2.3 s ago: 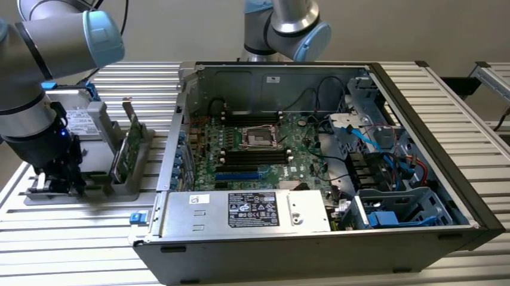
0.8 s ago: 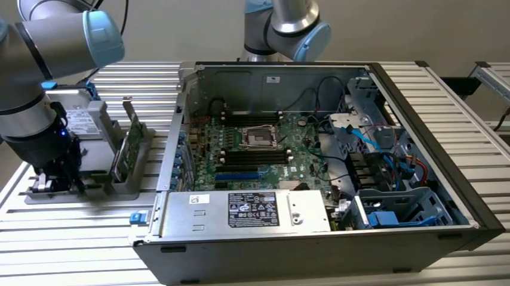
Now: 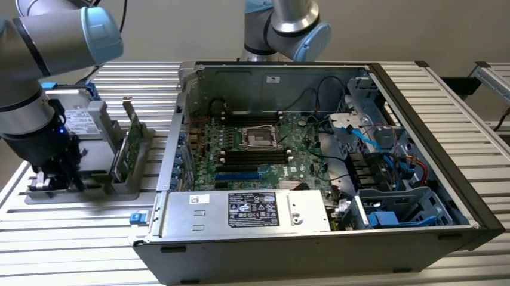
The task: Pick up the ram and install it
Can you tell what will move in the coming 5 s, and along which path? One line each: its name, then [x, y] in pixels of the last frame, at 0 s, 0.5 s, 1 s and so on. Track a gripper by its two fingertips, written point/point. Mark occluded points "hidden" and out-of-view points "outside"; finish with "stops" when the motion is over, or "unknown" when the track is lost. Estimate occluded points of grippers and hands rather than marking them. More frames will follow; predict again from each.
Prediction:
green RAM stick: [62, 189] [61, 186] [60, 183] [58, 179] [56, 173] [54, 166] [53, 159] [54, 152] [59, 146] [70, 141] [84, 136]
gripper: [76, 188]/[75, 190] [74, 186]/[73, 187] [72, 183]/[71, 185] [68, 179]/[67, 180] [65, 173]/[64, 175] [64, 166]/[63, 168] [65, 159]/[64, 161] [66, 152]/[65, 154] [70, 145]/[69, 147] [83, 141]/[82, 143] [96, 136]/[95, 138]

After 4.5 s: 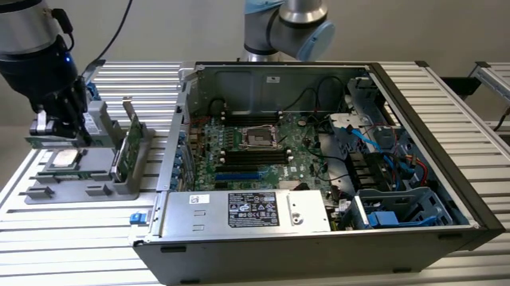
green RAM stick: [70, 141] [84, 136] [96, 130] [105, 125] [116, 119] [129, 115] [143, 110] [156, 106] [170, 102] [184, 101] [198, 100]
gripper: [83, 141]/[82, 143] [96, 136]/[95, 138] [109, 130]/[108, 132] [118, 124]/[118, 126] [129, 118]/[129, 120] [141, 112]/[141, 114] [154, 106]/[154, 108] [168, 103]/[168, 105] [183, 101]/[183, 103] [197, 99]/[197, 101] [211, 98]/[211, 100]

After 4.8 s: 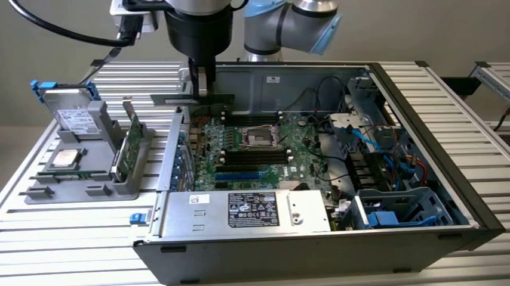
green RAM stick: [193, 100] [206, 99] [217, 99] [224, 100] [232, 102] [240, 106] [247, 110] [255, 112] [260, 110] stops
gripper: [205, 99]/[205, 101] [219, 98]/[219, 100] [229, 98]/[229, 99] [236, 99]/[237, 101] [243, 102]/[243, 104] [251, 106]/[251, 108] [259, 110]/[259, 112] [268, 111]/[269, 113] stops

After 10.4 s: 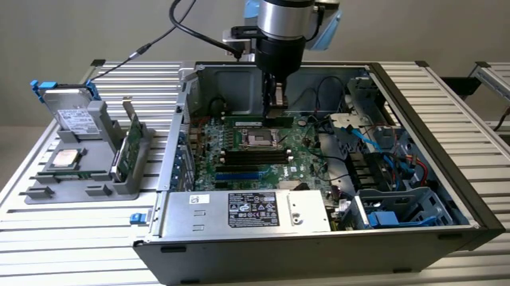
green RAM stick: [259, 122] [258, 125] [258, 128] [257, 132] [256, 135] [256, 138] [256, 141] [256, 143] [256, 145] stops
gripper: [268, 122]/[268, 123] [267, 125]/[267, 126] [266, 128]/[267, 129] [266, 131]/[266, 133] [265, 135]/[265, 136] [264, 138]/[264, 139] [264, 141]/[264, 142] [263, 145]/[264, 146] [263, 147]/[263, 148] stops

